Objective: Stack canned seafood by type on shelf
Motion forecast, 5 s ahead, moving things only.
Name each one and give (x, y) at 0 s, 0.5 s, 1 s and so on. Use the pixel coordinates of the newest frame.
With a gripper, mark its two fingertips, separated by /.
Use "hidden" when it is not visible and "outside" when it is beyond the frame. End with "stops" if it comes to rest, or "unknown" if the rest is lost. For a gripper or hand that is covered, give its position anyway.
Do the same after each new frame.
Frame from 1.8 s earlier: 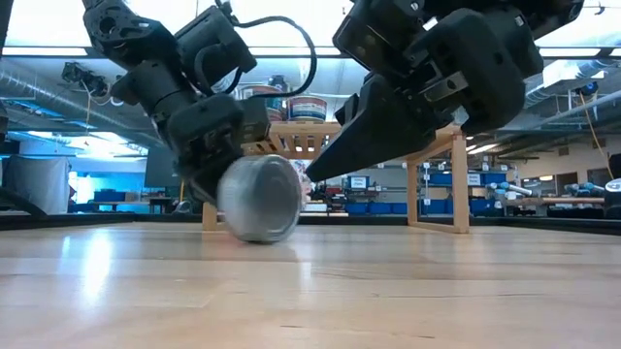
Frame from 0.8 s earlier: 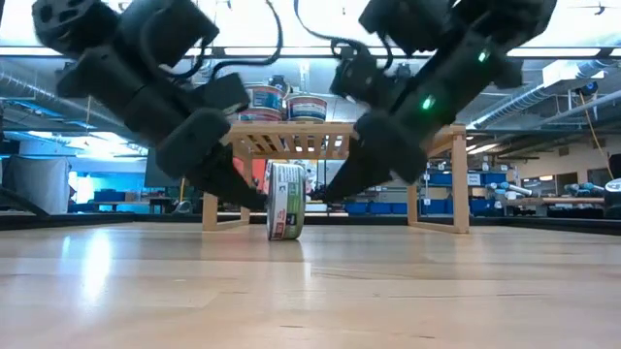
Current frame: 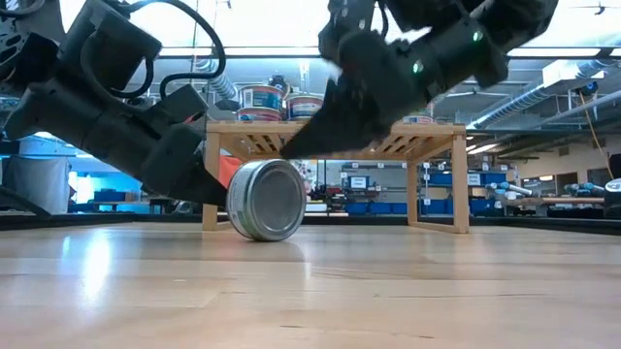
green-labeled tuna can: (267, 200) (268, 200) (282, 201) (286, 201) (281, 201) (275, 201) (279, 201) (286, 202) (296, 202) (295, 202) (286, 191)
robot's left gripper: (236, 204)/(236, 204) (240, 184)/(240, 184) (226, 175)/(226, 175) stops
robot's right gripper: (282, 158)/(283, 159) (286, 125)/(288, 130) (295, 110)/(288, 110) (298, 110)/(285, 111) (284, 116)/(270, 112) (283, 164)/(263, 153) (288, 171)/(269, 167) (291, 179)/(275, 175) (297, 191)/(283, 188) (304, 182)/(291, 179) (297, 181)/(290, 180)

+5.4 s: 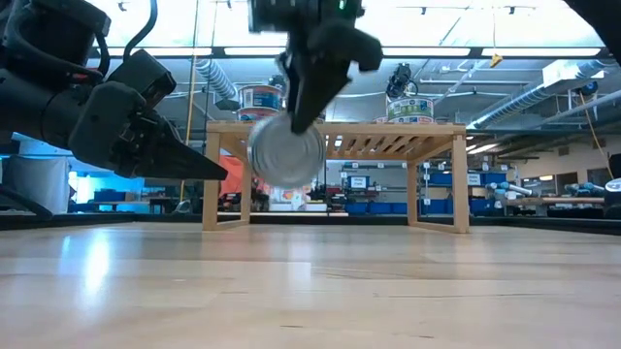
green-labeled tuna can: (286, 150) (322, 97) (357, 43) (359, 75) (355, 100) (357, 107) (358, 110) (360, 111) (362, 111) (363, 113) (363, 116)
robot's right gripper: (299, 134)/(292, 131) (318, 46)/(312, 34) (365, 15)/(366, 1) (364, 73)/(363, 60) (359, 96)/(357, 84) (360, 104)/(358, 93) (361, 111)/(358, 90) (365, 114)/(362, 95) (363, 109)/(367, 96) (363, 116)/(368, 107) (363, 114)/(366, 106)

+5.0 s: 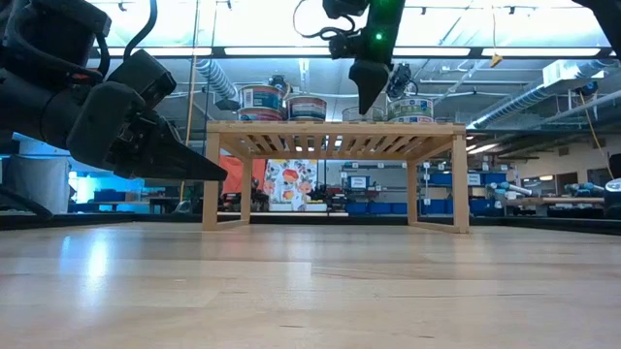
robot's left gripper: (224, 176)/(224, 176) (224, 176)/(224, 176) (225, 175)/(225, 175) (224, 176)/(224, 175) (223, 176)/(223, 176) (225, 173)/(225, 173) (230, 157)/(230, 157) (231, 155)/(231, 155) (231, 153)/(231, 153) (232, 143)/(232, 143) (199, 108)/(199, 108)
robot's right gripper: (363, 114)/(366, 106) (358, 86)/(363, 81) (360, 99)/(360, 99) (325, 76)/(325, 76) (294, 52)/(294, 52) (337, 41)/(337, 41) (391, 57)/(391, 58) (429, 74)/(429, 74) (462, 93)/(461, 93) (479, 106)/(479, 106) (482, 97)/(482, 97)

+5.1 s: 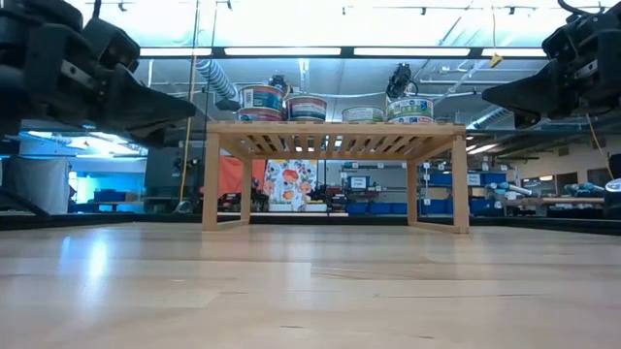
robot's left gripper: (193, 109)/(193, 109) (196, 125)/(196, 125) (176, 122)/(176, 122) (169, 102)/(169, 102) (172, 107)/(172, 107) (173, 116)/(173, 116) (175, 130)/(175, 130) stops
robot's right gripper: (482, 97)/(482, 97) (482, 97)/(482, 97) (481, 97)/(481, 97) (481, 98)/(481, 98) (476, 102)/(476, 102) stops

